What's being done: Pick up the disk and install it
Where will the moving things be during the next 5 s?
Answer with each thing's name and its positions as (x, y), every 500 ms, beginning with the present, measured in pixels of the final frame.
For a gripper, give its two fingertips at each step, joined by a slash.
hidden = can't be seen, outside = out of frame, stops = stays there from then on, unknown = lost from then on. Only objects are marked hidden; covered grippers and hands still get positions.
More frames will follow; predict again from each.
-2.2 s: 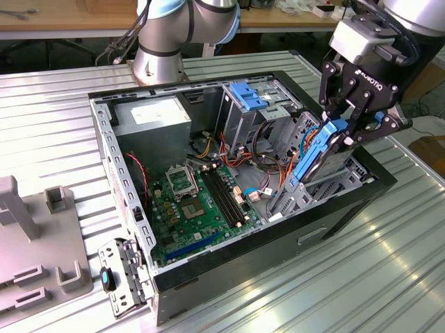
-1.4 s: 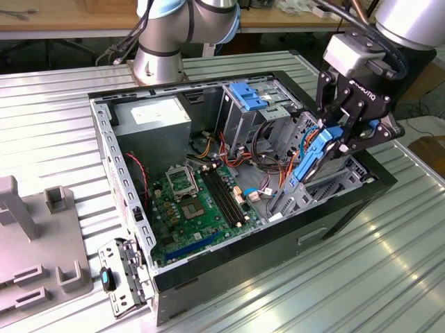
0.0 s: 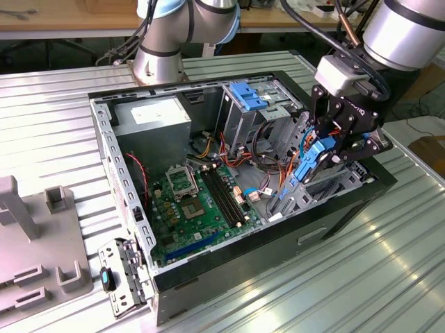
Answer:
hard disk in blue caddy: (323, 166) (318, 173) (313, 180) (308, 187) stops
gripper: (317, 149)/(328, 162) (317, 149)/(327, 162) (316, 147)/(329, 163) (320, 152)/(326, 159) (333, 153)/(333, 153) (336, 152)/(336, 153) (336, 152)/(336, 153) (337, 152)/(337, 152) (341, 150)/(342, 151) (346, 149)/(346, 149) (345, 149)/(345, 149)

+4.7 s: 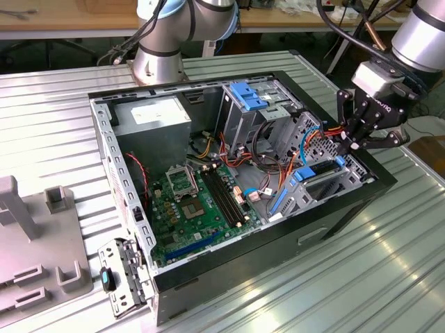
gripper: (345, 149)/(346, 149) (345, 149)/(345, 149) (344, 148)/(344, 149) (343, 148)/(344, 148) (343, 148)/(343, 148) (341, 146)/(342, 146) (337, 140)/(337, 140) (330, 133)/(331, 134) (328, 131)/(328, 131) stops

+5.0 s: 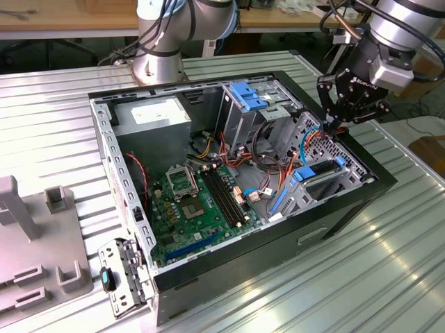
gripper: (329, 129)/(329, 129) (333, 126)/(334, 126) (336, 124)/(336, 124) (338, 122)/(339, 123) (345, 119)/(345, 119) (344, 119)/(345, 119) (343, 118)/(343, 118) (342, 117)/(342, 117) (340, 117)/(344, 117) stops

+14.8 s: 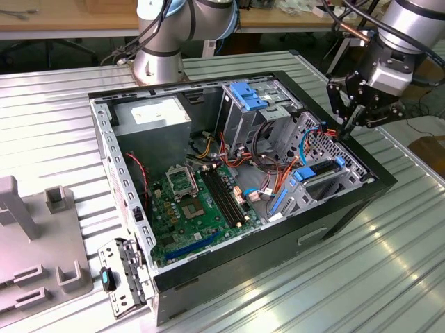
gripper: (342, 130)/(345, 132) (342, 131)/(346, 133) (342, 131)/(346, 133) (341, 132)/(345, 134) (341, 133)/(344, 135) (341, 133)/(344, 135) (341, 134)/(344, 136) (341, 135)/(344, 137) (340, 135)/(343, 138) (339, 138)/(342, 141) (338, 140)/(341, 143)

